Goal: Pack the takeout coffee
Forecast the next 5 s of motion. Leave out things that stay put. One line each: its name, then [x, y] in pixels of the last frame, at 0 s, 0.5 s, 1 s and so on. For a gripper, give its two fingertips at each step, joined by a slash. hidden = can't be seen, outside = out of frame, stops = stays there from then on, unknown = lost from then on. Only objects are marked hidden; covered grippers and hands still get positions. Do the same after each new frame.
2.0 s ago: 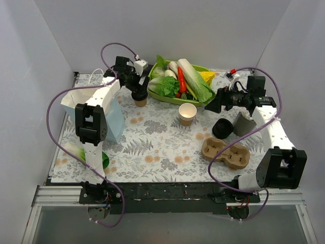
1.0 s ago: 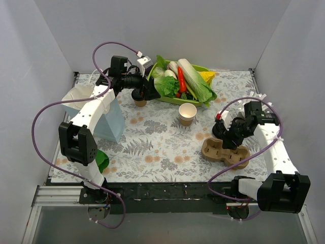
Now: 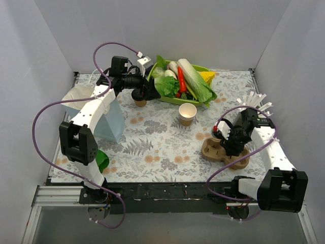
light blue paper bag: [94, 113] [94, 113] [94, 113] [94, 113] [94, 113] [95, 114] [95, 114] [99, 117] stops
brown cardboard cup carrier: [225, 152] [225, 152] [226, 152] [226, 147] [218, 140] [208, 137] [204, 136] stops
robot's left gripper: [153, 88]/[161, 96] [153, 88]/[161, 96] [153, 88]/[162, 96] [153, 88]/[162, 97] [129, 53]/[145, 63] [55, 55]/[76, 57] [79, 80]/[92, 91] [95, 89]/[100, 97] [92, 91]/[95, 96] [84, 83]/[93, 97] [87, 82]/[91, 94]
robot's right gripper: [227, 154]/[229, 147] [226, 154]/[228, 147] [226, 154]/[228, 149] [228, 150]/[230, 144] [219, 137]/[221, 131] [206, 137]/[207, 132] [204, 138]/[205, 133] stops

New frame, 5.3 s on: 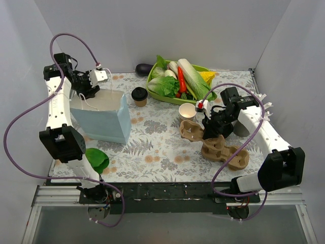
light blue paper bag: [101, 116] [110, 106] [116, 110] [126, 118] [144, 129] [156, 132] [153, 125] [152, 126] [151, 127] [152, 128] [156, 131]
brown cardboard cup carrier: [202, 136] [197, 126] [187, 113] [179, 97] [174, 88] [169, 88] [165, 88] [153, 92] [145, 104] [150, 117] [156, 126]
robot's left gripper: [93, 90]/[95, 96] [95, 95]/[96, 95] [102, 102]/[103, 103] [109, 110]/[109, 111] [129, 124]/[129, 125] [139, 124]/[141, 129] [135, 100]/[145, 110] [101, 57]/[124, 65] [89, 60]/[114, 64] [94, 70]/[116, 73] [99, 86]/[118, 87]
robot's right gripper: [203, 137]/[204, 133] [202, 136]/[203, 131] [186, 112]/[186, 106] [181, 101]/[182, 96] [177, 93]/[178, 87] [173, 92]/[173, 86] [170, 91]/[170, 85] [151, 91]/[151, 85] [148, 105]/[147, 99] [154, 118]/[152, 111] [160, 127]/[158, 121]

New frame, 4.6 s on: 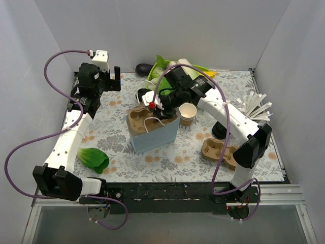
light blue paper bag: [152, 129] [158, 131] [161, 132] [165, 140] [168, 140] [171, 141] [173, 141] [176, 143] stops
brown cardboard cup carrier: [151, 120] [158, 128] [161, 129] [164, 136] [167, 137] [170, 140] [172, 143] [175, 146] [177, 149] stops
robot's left gripper: [97, 76]/[118, 78] [106, 95]/[124, 96] [130, 112]/[141, 116] [142, 128]/[149, 130] [132, 114]/[144, 117] [129, 113]/[142, 118] [128, 113]/[141, 118] stops
robot's right gripper: [156, 120]/[153, 114] [161, 127]/[159, 121] [163, 130]/[161, 124] [166, 136]/[164, 130] [171, 137]/[168, 132] [172, 141]/[169, 136] [176, 142]/[172, 137] [179, 147]/[176, 142] [180, 150]/[177, 145] [180, 152]/[177, 148] [182, 153]/[176, 145]

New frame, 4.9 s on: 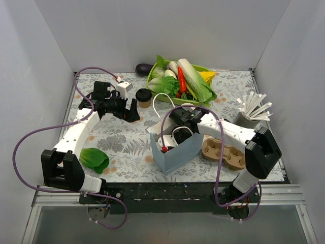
light blue paper bag: [176, 145] [175, 143] [172, 136] [173, 135] [172, 138] [170, 135] [172, 128] [168, 137] [165, 139] [164, 136] [159, 131]
brown cardboard cup carrier: [177, 151] [176, 149] [171, 143] [171, 143] [170, 145] [170, 143] [178, 136] [170, 144] [166, 145] [166, 143] [160, 140]
robot's left gripper: [127, 112]/[140, 118] [128, 106]/[141, 112] [133, 100]/[145, 108] [135, 100]/[145, 108] [140, 98]/[148, 107] [145, 104]/[150, 111] [145, 108]/[150, 114] [147, 102]/[150, 106] [144, 100]/[149, 107] [146, 107]/[151, 114] [149, 113]/[149, 113]
robot's right gripper: [182, 153]/[177, 146] [182, 152]/[174, 139] [180, 144]/[172, 129] [179, 144]/[173, 129] [182, 145]/[176, 130] [177, 142]/[173, 127] [175, 137]/[171, 121] [174, 138]/[167, 122] [166, 128]/[161, 110] [171, 107]/[173, 89] [185, 80]/[198, 63]

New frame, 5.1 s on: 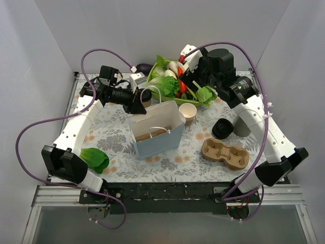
light blue paper bag: [157, 130] [146, 136] [135, 142] [131, 158] [131, 166] [135, 148] [132, 136] [114, 127] [96, 116] [94, 116] [94, 115]
brown cardboard cup carrier: [157, 139] [147, 140] [136, 141] [136, 152] [136, 158] [137, 149] [134, 146] [117, 137] [100, 126] stops
robot's left gripper: [146, 112]/[147, 112] [128, 118]/[129, 119] [123, 126]/[123, 127] [124, 143]/[125, 144] [126, 158]/[126, 159] [131, 135]/[131, 136] [116, 119]/[117, 120] [91, 115]/[92, 115] [79, 110]/[81, 110] [63, 82]/[88, 84] [123, 76]/[135, 88]
robot's right gripper: [187, 80]/[200, 64] [183, 90]/[194, 75] [181, 96]/[191, 81] [179, 104]/[189, 89] [178, 108]/[187, 93] [175, 111]/[183, 96] [171, 110]/[178, 96] [168, 110]/[175, 96] [168, 109]/[175, 95] [168, 109]/[175, 95] [174, 104]/[183, 92]

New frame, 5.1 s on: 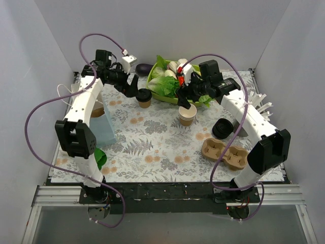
brown coffee cup with black lid: [144, 98] [144, 98] [144, 98] [144, 98] [144, 98] [144, 102] [144, 108] [163, 139] [176, 142] [179, 145] [179, 145]
robot's left gripper: [128, 85]/[140, 94] [138, 84]/[151, 93] [136, 87]/[149, 95] [136, 87]/[149, 94] [137, 90]/[149, 97] [139, 92]/[148, 97] [138, 98]/[148, 105] [161, 127]/[169, 138] [174, 132]/[182, 142] [178, 129]/[188, 142] [141, 75]/[158, 82]
robot's right gripper: [177, 104]/[186, 91] [183, 105]/[192, 93] [184, 105]/[193, 92] [184, 106]/[194, 94] [184, 105]/[194, 93] [184, 105]/[194, 93] [185, 107]/[195, 94] [195, 106]/[207, 95] [211, 103]/[225, 94] [209, 107]/[223, 98] [185, 130]/[194, 117]

